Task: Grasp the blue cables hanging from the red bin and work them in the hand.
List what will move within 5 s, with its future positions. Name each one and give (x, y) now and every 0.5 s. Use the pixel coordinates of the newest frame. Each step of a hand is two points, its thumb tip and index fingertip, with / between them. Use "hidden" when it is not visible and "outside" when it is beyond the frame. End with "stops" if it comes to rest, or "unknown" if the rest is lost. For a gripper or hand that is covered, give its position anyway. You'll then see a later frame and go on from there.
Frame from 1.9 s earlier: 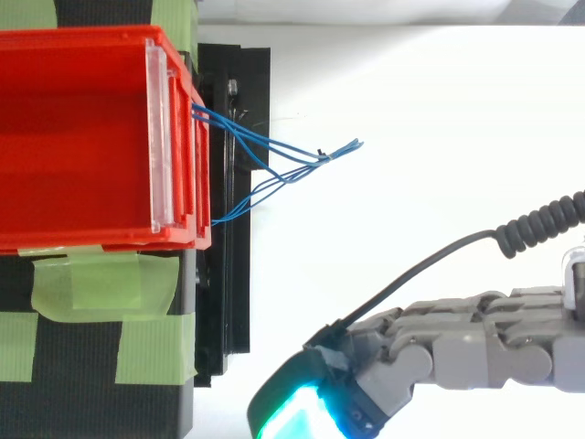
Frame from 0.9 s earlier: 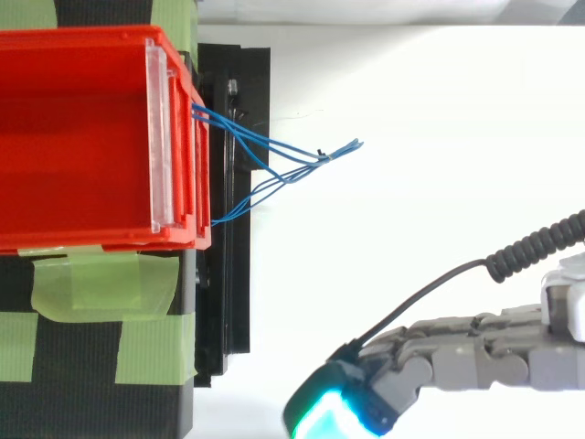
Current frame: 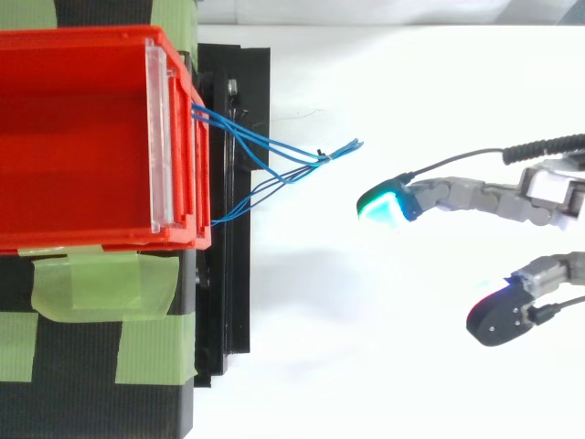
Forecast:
blue cable bundle: (276, 162) (276, 162) (276, 162) (276, 162) (276, 162) (276, 162) (276, 162) (276, 163) (276, 172) (275, 179) (274, 184)
five-fingered robot hand: (472, 320)/(367, 218) (474, 335)/(356, 235) (499, 245)/(366, 145) (523, 155)/(376, 55) (485, 111)/(363, 21) (442, 106)/(341, 20) (415, 143)/(314, 48) (356, 190)/(267, 110) (340, 223)/(251, 144) (337, 249)/(242, 162) (333, 275)/(231, 179)

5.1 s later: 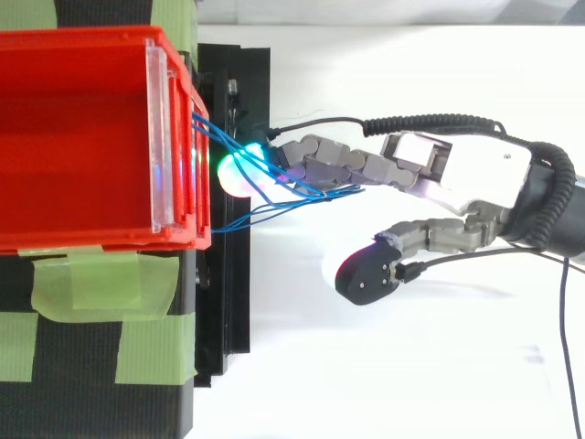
blue cable bundle: (274, 185) (263, 197) (271, 223) (271, 230) (272, 237) (274, 245) (271, 252) (272, 273) (271, 293) (286, 279) (284, 273)
five-fingered robot hand: (333, 280)/(229, 182) (314, 338)/(207, 200) (318, 368)/(227, 250) (316, 372)/(233, 266) (316, 376)/(238, 278) (317, 380)/(240, 287) (301, 380)/(229, 300) (303, 409)/(240, 357) (300, 430)/(253, 398) (298, 434)/(286, 425) (294, 416)/(289, 415)

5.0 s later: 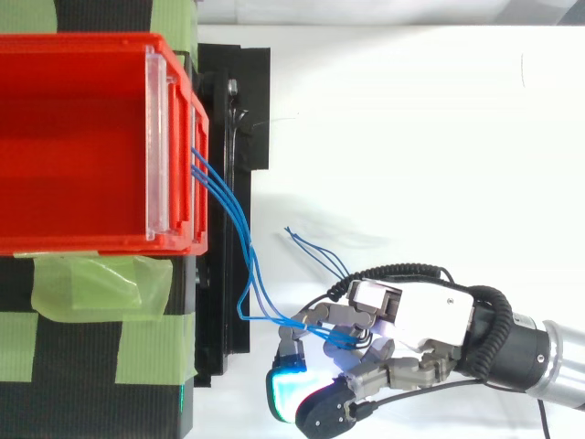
blue cable bundle: (284, 273) (301, 257) (293, 263) (284, 266) stops
five-fingered robot hand: (294, 416)/(289, 415) (301, 384)/(306, 380) (288, 391)/(296, 381) (266, 406)/(280, 389) (261, 408)/(276, 391) (261, 408)/(276, 391) (261, 408)/(276, 391) (261, 408)/(275, 390) stops

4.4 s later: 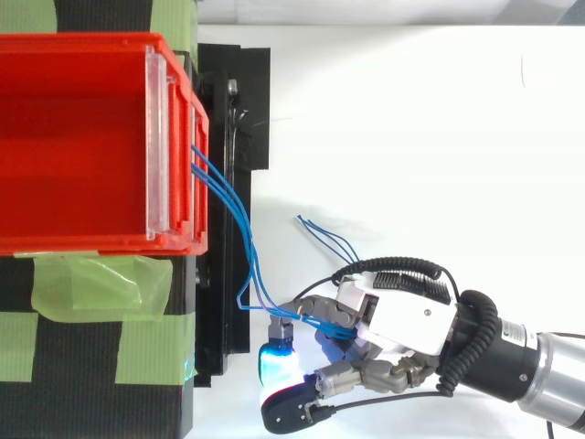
blue cable bundle: (282, 266) (282, 266) (282, 266) (282, 266) (283, 267) (284, 268) (287, 274) (299, 278) (337, 247) (362, 223) (380, 203)
five-fingered robot hand: (261, 408)/(274, 389) (261, 407)/(274, 387) (260, 407)/(274, 384) (260, 406)/(273, 382) (261, 409)/(273, 384) (262, 411)/(272, 385) (268, 419)/(276, 396) (290, 418)/(296, 404) (353, 345)/(348, 342) (390, 290)/(381, 299) (413, 241)/(402, 263)

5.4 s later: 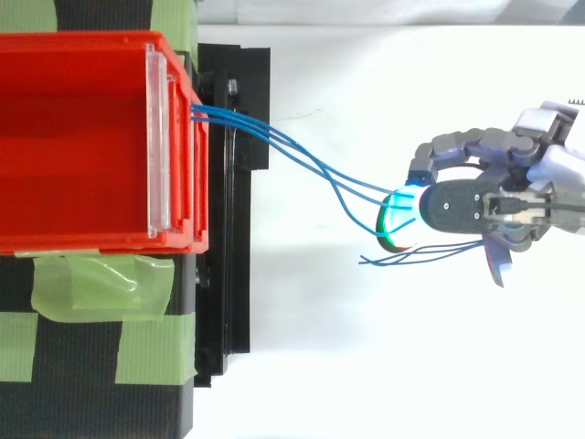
blue cable bundle: (384, 192) (396, 189) (406, 184) (412, 174) (411, 163) (409, 145) (405, 133) (400, 128) (395, 123) stops
five-fingered robot hand: (417, 207)/(398, 242) (448, 186)/(418, 236) (476, 167)/(436, 229) (484, 154)/(444, 217) (482, 139)/(443, 202) (475, 112)/(442, 172) (466, 93)/(438, 150) (458, 86)/(429, 141) (450, 79)/(421, 131) (463, 86)/(422, 126) (477, 94)/(423, 122)

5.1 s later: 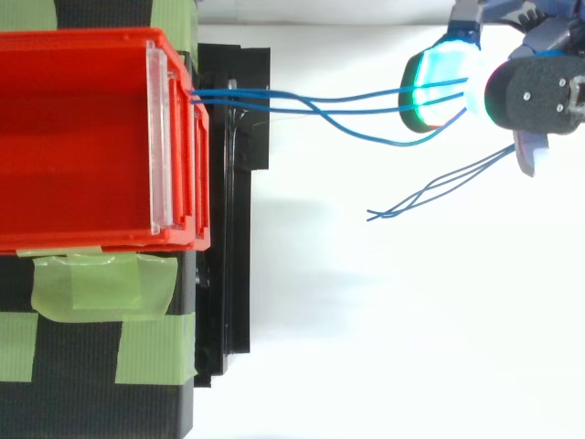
blue cable bundle: (397, 121) (395, 120) (394, 119) (393, 118) (392, 118) (392, 119) (394, 119) (395, 118) (389, 122) (381, 128) (381, 129)
five-fingered robot hand: (480, 95)/(423, 121) (462, 91)/(419, 116) (444, 87)/(414, 112) (437, 86)/(410, 107) (436, 86)/(407, 103) (435, 87)/(406, 102) (438, 86)/(407, 100) (448, 95)/(407, 96) (435, 109)/(401, 102) (415, 120)/(390, 112) (414, 123)/(391, 114)

